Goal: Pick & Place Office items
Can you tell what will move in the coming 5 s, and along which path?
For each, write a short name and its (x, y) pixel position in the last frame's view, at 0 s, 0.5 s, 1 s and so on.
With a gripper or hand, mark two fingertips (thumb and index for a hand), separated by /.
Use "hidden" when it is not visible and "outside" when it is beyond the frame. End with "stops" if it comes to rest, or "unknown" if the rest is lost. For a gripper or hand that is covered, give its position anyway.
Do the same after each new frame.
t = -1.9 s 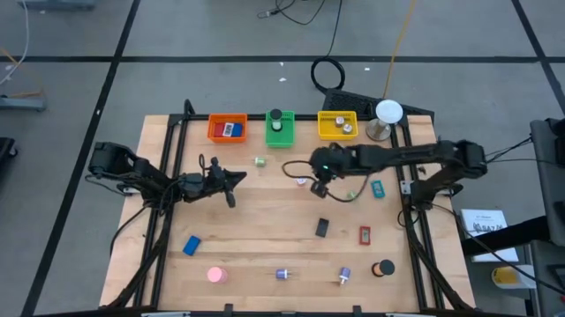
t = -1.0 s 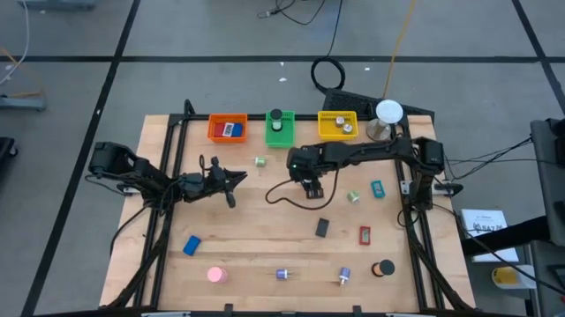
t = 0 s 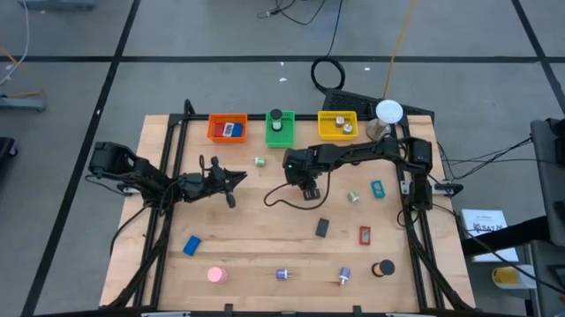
robot's right gripper: (300, 185)/(298, 178) (304, 170)/(304, 164) (326, 127)/(328, 120) (326, 126)/(326, 120) (328, 124)/(329, 118) (330, 123)/(331, 114) (328, 122)/(329, 113) (326, 123)/(327, 114) (335, 120)/(337, 113) (344, 128)/(344, 128) (343, 128)/(343, 128)

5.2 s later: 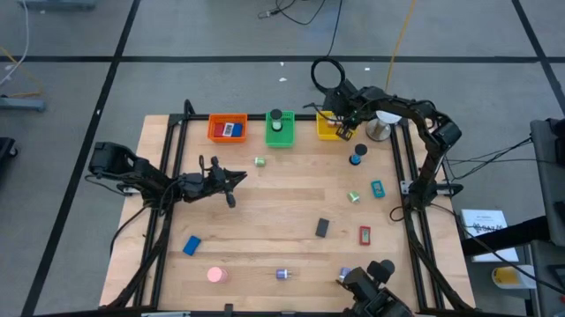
robot's right gripper: (347, 125)/(347, 125) (347, 125)/(347, 125) (346, 124)/(346, 124) (346, 128)/(346, 128) (347, 125)/(347, 125) (344, 118)/(344, 118) (344, 123)/(344, 123) (343, 125)/(344, 125) (349, 135)/(354, 130) (360, 158)/(372, 150) (352, 151)/(365, 144)

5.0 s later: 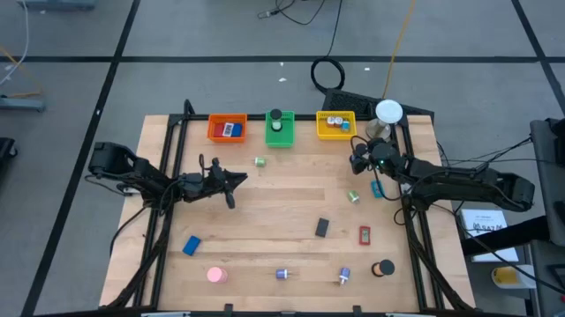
blue bottle with black cap: (358, 155) (348, 152) (333, 151) (301, 155) (289, 157) (289, 157) (290, 158) (290, 158) hidden hidden hidden
robot's right gripper: (352, 151)/(365, 144) (349, 149)/(357, 144) (328, 147)/(335, 140) (288, 154)/(294, 146) (281, 156)/(286, 147) (284, 156)/(291, 144) (291, 148)/(300, 136) (288, 156)/(296, 142) (287, 160)/(294, 146) (288, 157)/(292, 148) (284, 123)/(290, 115)

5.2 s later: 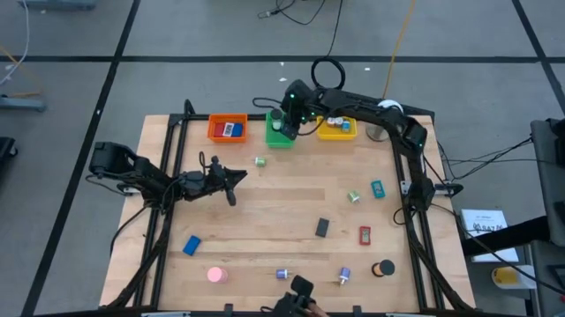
human hand: (302, 311)/(310, 304) (302, 305)/(309, 298) (303, 300)/(310, 293) (303, 298)/(311, 291) (303, 297)/(313, 290) outside outside outside outside outside outside
robot's left gripper: (247, 172)/(248, 174) (247, 172)/(248, 174) (247, 172)/(248, 174) (247, 172)/(248, 174) (247, 172)/(248, 174) (248, 175)/(249, 176) (253, 177)/(253, 178) (273, 184)/(273, 186) (275, 182)/(276, 184) (277, 186)/(278, 188) (260, 219)/(261, 220)
robot's right gripper: (284, 125)/(289, 117) (284, 124)/(288, 116) (285, 126)/(289, 117) (285, 124)/(290, 114) (285, 123)/(290, 112) (292, 121)/(294, 118) (308, 145)/(308, 144) (329, 153)/(330, 153) (333, 158)/(333, 158) stops

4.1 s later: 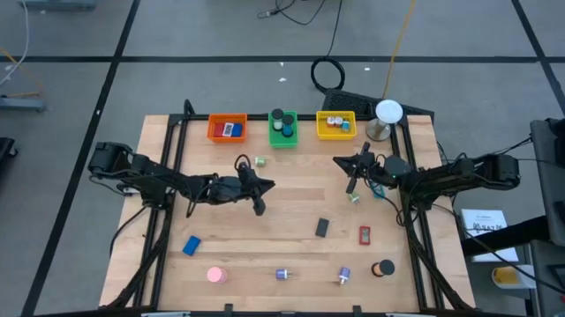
black eraser: (322, 227) (322, 227) (322, 227) (322, 227) (322, 227) (322, 227) (322, 227) (322, 227) (313, 221) (304, 215) (293, 209)
robot's left gripper: (275, 182)/(276, 184) (278, 192)/(279, 193) (254, 226)/(255, 228) (246, 245)/(247, 245) (297, 234)/(298, 235) (290, 233)/(291, 234) (278, 221)/(278, 221) (285, 212)/(285, 213) (284, 212)/(284, 213) (283, 215)/(283, 216) (260, 193)/(260, 193)
robot's right gripper: (333, 158)/(333, 157) (333, 158)/(333, 158) (333, 159)/(333, 159) (333, 159)/(333, 159) (333, 159)/(333, 159) (333, 157)/(333, 156) (329, 165)/(329, 164) (324, 207)/(323, 205) (330, 232)/(320, 219) (325, 232)/(318, 223) (288, 208)/(288, 200)

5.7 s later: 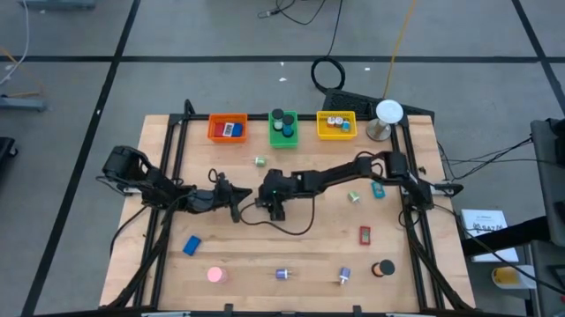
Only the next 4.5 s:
black eraser: (264, 202) (264, 202) (264, 202) (264, 202) (264, 202) (264, 202) hidden hidden hidden (226, 128)
robot's left gripper: (252, 191)/(253, 192) (261, 190)/(261, 191) (271, 196)/(272, 199) (263, 196)/(269, 208) (263, 194)/(269, 207) (263, 192)/(269, 206) (264, 195)/(267, 203) (239, 152)/(245, 157) (220, 127)/(226, 129) (219, 124)/(226, 125)
robot's right gripper: (262, 206)/(261, 192) (284, 187)/(283, 182) (307, 176)/(307, 176) stops

